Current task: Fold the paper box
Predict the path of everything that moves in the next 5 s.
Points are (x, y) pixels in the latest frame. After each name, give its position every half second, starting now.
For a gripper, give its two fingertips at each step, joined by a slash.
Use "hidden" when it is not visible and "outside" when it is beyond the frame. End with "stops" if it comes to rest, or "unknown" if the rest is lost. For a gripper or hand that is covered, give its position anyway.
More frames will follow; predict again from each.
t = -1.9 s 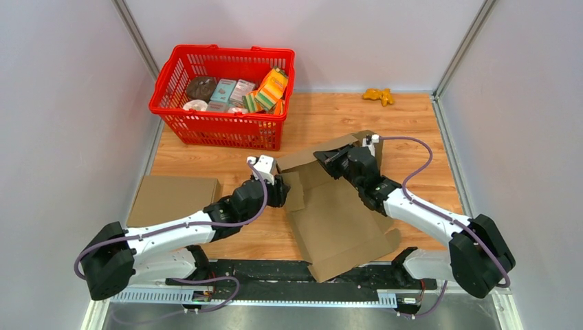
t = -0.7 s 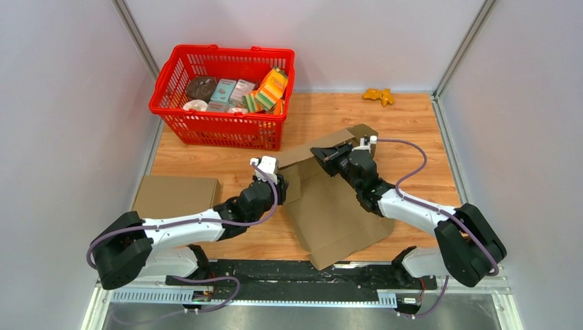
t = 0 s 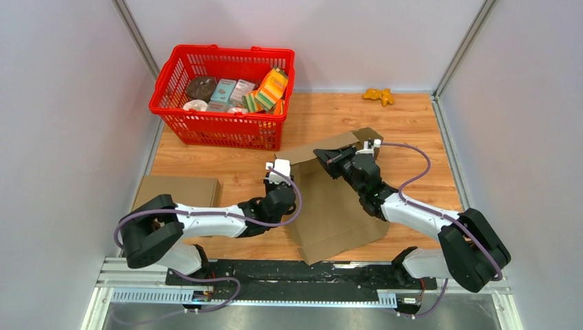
brown cardboard box: (332, 195) (332, 195) (331, 198) (325, 204) (321, 209) stops
robot's left gripper: (280, 179)/(288, 180) (271, 179)/(285, 181) (273, 168)/(280, 168) (269, 167)/(271, 167) stops
robot's right gripper: (315, 151)/(315, 151) (314, 150)/(314, 150) (312, 151)/(312, 151) (309, 152)/(309, 152) (314, 152)/(325, 166) (334, 148)/(358, 149) (338, 159)/(346, 162) (345, 156)/(360, 163) (364, 183)/(364, 183) (366, 178)/(366, 178) (356, 181)/(356, 181)

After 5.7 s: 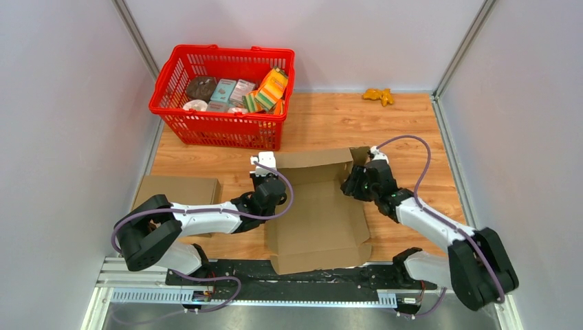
robot's right gripper: (342, 186)/(353, 189) (367, 168)/(382, 171) (367, 158)/(368, 158) (357, 164)/(357, 164) (347, 165)/(347, 165) (343, 155)/(343, 155) (337, 154)/(343, 161) (380, 151)/(407, 158) (367, 173)/(390, 170) (345, 175)/(363, 162) (333, 170)/(346, 159)

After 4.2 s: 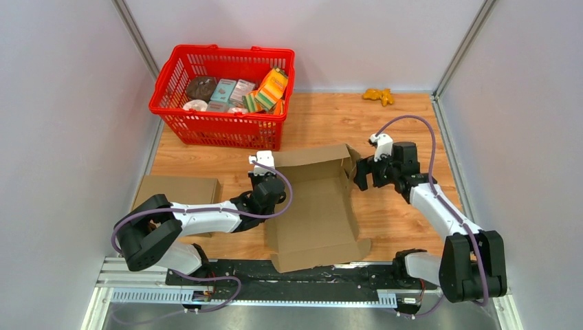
robot's right gripper: (355, 179)/(376, 171) (341, 170)/(356, 158) (331, 168)/(346, 157) (341, 177)/(363, 167) (370, 176)/(396, 168) (353, 178)/(364, 166) (343, 174)/(352, 163) (340, 165)/(345, 163) (337, 168)/(342, 165) (328, 168)/(338, 168) (327, 172)/(339, 168)

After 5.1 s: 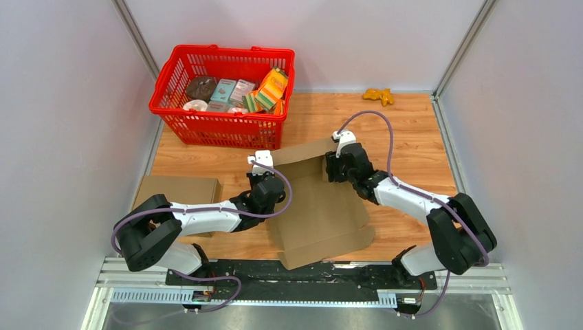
brown cardboard box: (319, 203) (319, 204) (319, 205) (319, 204) (316, 207) (314, 205) (308, 197) (302, 190) (299, 190) (293, 191) (295, 169)
robot's left gripper: (264, 169)/(264, 169) (261, 169)/(261, 169) (264, 169)/(264, 169) (265, 169)/(265, 169) (262, 179)/(276, 180) (263, 200)/(275, 203) (313, 237)/(319, 252) (322, 246)/(326, 267) (315, 235)/(315, 237) (320, 222)/(320, 222) (274, 163)/(274, 163)
robot's right gripper: (327, 170)/(337, 167) (332, 163)/(332, 163) (328, 167)/(341, 166) (337, 164)/(338, 164) (332, 175)/(359, 174) (356, 199)/(381, 207) (351, 216)/(363, 220) (349, 211)/(349, 211) (343, 217)/(344, 218) (366, 162)/(393, 167) (347, 189)/(372, 185)

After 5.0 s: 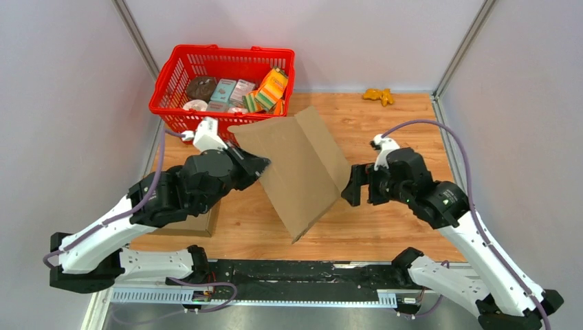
brown cardboard box: (295, 169) (279, 170) (285, 181) (294, 189) (285, 165) (288, 167) (290, 170) (292, 172) (293, 173) (294, 175) (296, 178)
robot's left gripper: (269, 160)/(269, 160) (262, 131)/(262, 131) (264, 133)/(264, 133) (231, 161)/(248, 146) (210, 174)/(227, 179) (212, 154)/(236, 155) (231, 147)/(252, 148) (237, 144)/(253, 142) (247, 137)/(256, 137) (255, 141)/(255, 141) (254, 149)/(254, 149)
robot's right gripper: (343, 194)/(369, 189) (323, 223)/(345, 203) (325, 196)/(335, 192) (348, 178)/(348, 178) (334, 163)/(334, 163) (336, 156)/(336, 156) (338, 163)/(338, 163) (339, 159)/(341, 158) (338, 151)/(345, 149) (341, 147)/(341, 147) (339, 155)/(339, 155)

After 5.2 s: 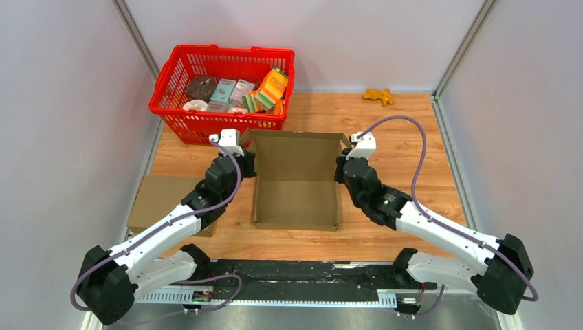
brown cardboard box: (297, 180) (297, 190) (298, 201) (300, 202) (299, 203) (298, 205) (298, 207) (297, 209) (297, 209) stops
robot's left gripper: (254, 152)/(254, 152) (258, 164)/(258, 164) (258, 181)/(258, 181) (259, 185)/(259, 185) (258, 187)/(258, 187) (251, 220)/(260, 220) (245, 212)/(252, 213) (272, 204)/(276, 204) (270, 207)/(275, 208) (245, 192)/(260, 189) (252, 197)/(266, 195)
robot's right gripper: (338, 158)/(338, 158) (340, 170)/(340, 170) (336, 188)/(345, 188) (338, 227)/(356, 220) (301, 175)/(317, 172) (282, 206)/(294, 204) (285, 217)/(297, 215) (299, 228)/(311, 226) (328, 222)/(341, 223) (335, 221)/(341, 223) (341, 218)/(344, 220)

